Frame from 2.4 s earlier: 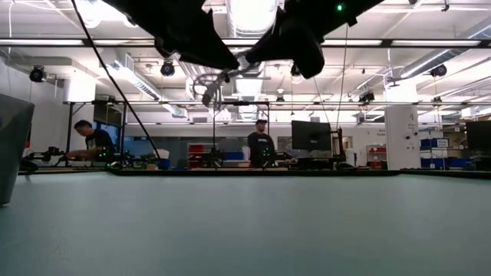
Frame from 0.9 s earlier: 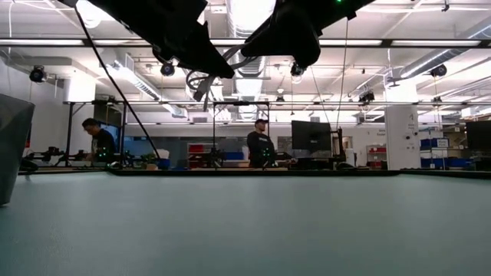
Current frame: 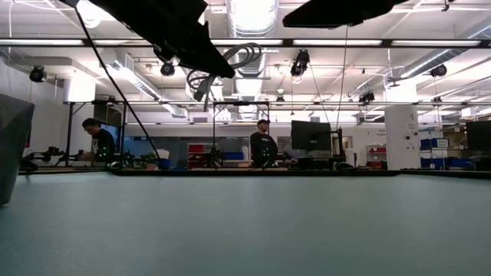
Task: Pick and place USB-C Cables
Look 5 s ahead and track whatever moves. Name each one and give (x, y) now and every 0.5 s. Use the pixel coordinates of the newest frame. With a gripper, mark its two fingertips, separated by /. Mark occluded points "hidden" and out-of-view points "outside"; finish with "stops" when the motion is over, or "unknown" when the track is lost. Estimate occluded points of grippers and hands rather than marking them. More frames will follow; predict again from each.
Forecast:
coiled gray USB-C cable: (224, 69) (229, 57) (227, 41) (184, 31) (125, 9) hidden hidden hidden hidden hidden hidden
robot's left gripper: (227, 73)/(228, 73) (231, 66)/(232, 66) (240, 43)/(240, 42) (203, 45)/(203, 43) (135, 19)/(132, 16) outside outside outside outside outside outside
robot's right gripper: (285, 20)/(284, 23) (315, 34)/(314, 38) (322, 42)/(322, 45) (332, 42)/(331, 46) (331, 44)/(330, 47) (331, 38)/(330, 40) (330, 31)/(329, 33) stops

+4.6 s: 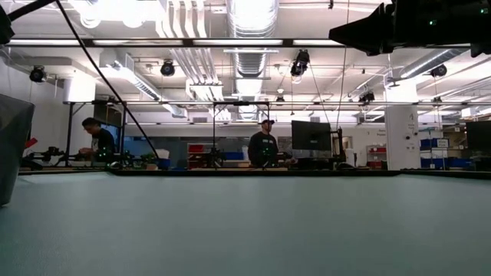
robot's left gripper: outside outside outside outside outside outside outside (75, 16)/outside (151, 62)/(150, 62) (168, 57)/(167, 57) (159, 34)/(158, 34)
robot's right gripper: (330, 33)/(329, 35) (330, 33)/(329, 35) (330, 33)/(329, 35) (330, 33)/(329, 35) (330, 33)/(329, 35) (330, 33)/(329, 35) (330, 34)/(329, 37) (331, 30)/(330, 34) (333, 27)/(331, 30) (346, 14)/(344, 18) (356, 15)/(354, 19)

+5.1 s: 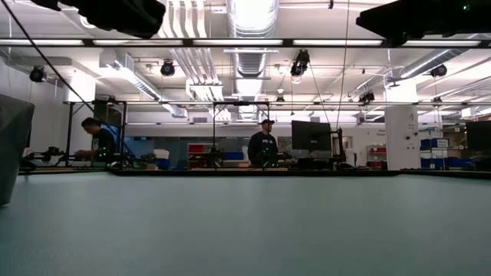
robot's left gripper: (155, 31)/(155, 31) (136, 38)/(136, 38) (117, 47)/(117, 47) (103, 46)/(103, 45) (104, 59)/(103, 59) (111, 74)/(111, 74) (112, 80)/(111, 80) (112, 89)/(112, 88) (112, 97)/(112, 97) (112, 104)/(111, 104) (111, 109)/(111, 109)
robot's right gripper: (360, 15)/(357, 19) (373, 26)/(370, 30) (385, 33)/(383, 36) (385, 45)/(383, 48) (384, 62)/(381, 64) (383, 72)/(380, 74) stops

